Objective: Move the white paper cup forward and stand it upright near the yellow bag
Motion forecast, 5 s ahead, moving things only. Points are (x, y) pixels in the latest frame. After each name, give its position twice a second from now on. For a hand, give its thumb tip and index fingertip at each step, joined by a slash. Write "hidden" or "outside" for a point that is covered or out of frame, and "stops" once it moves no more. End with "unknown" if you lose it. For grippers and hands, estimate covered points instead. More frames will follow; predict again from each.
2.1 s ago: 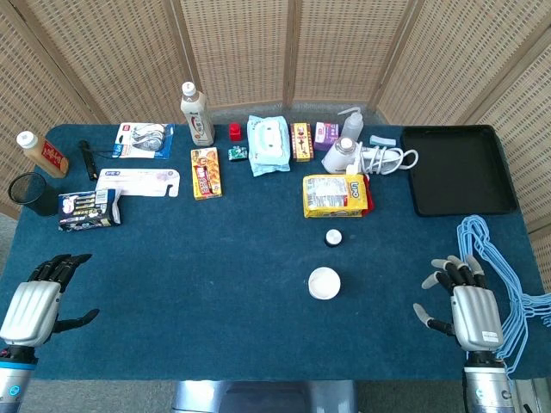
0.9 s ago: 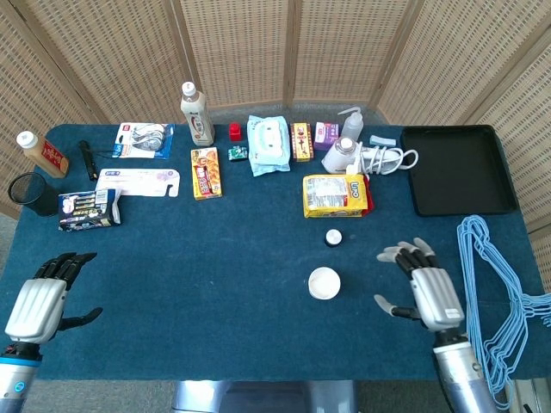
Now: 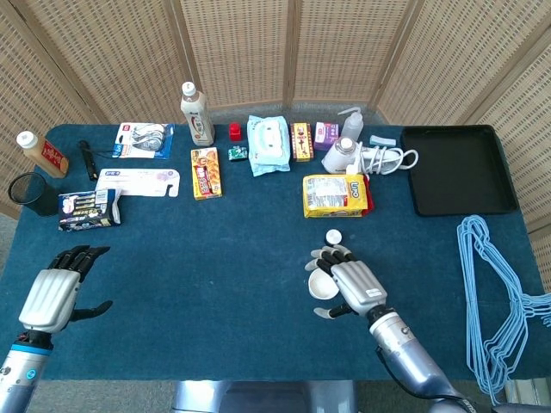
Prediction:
white paper cup: (325, 283) (325, 283) (324, 284) (323, 286) (319, 287) (313, 286) (321, 285) (332, 281) stops
right robot hand: (314, 310)/(306, 268) (310, 305)/(303, 265) (316, 302)/(312, 268) (320, 299)/(316, 272) (319, 297)/(314, 272) (310, 293)/(312, 270) (318, 294)/(320, 267) (330, 291)/(331, 262) (324, 295)/(322, 268) (321, 295)/(317, 271) (323, 292)/(317, 268)

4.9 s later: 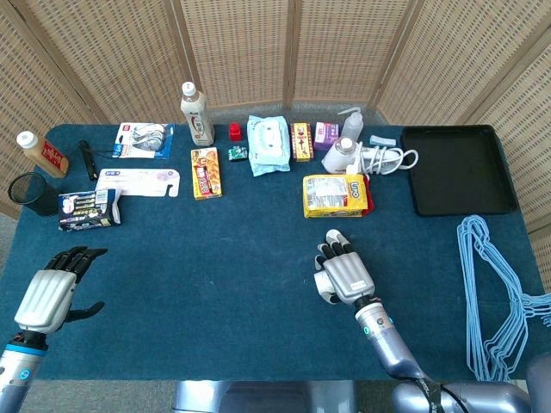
white paper cup: (334, 280) (337, 279) (337, 275) (321, 260) (309, 243) (317, 231) (326, 228) (332, 231) (339, 237) stops
left robot hand: (103, 303)/(107, 250) (102, 304)/(106, 250) (102, 304)/(105, 250) (101, 305)/(104, 251) (99, 305)/(103, 252) (98, 305)/(102, 252) (98, 305)/(102, 252) (98, 305)/(103, 251) (99, 306)/(103, 252) (96, 308)/(100, 255) (96, 313)/(98, 259)
right robot hand: (322, 293)/(317, 268) (326, 292)/(319, 268) (325, 289)/(320, 265) (322, 272)/(312, 240) (301, 245)/(307, 220) (310, 235)/(313, 209) (319, 234)/(324, 206) (324, 235)/(332, 203) (331, 238)/(343, 196) (337, 237)/(346, 198) (365, 255)/(370, 234)

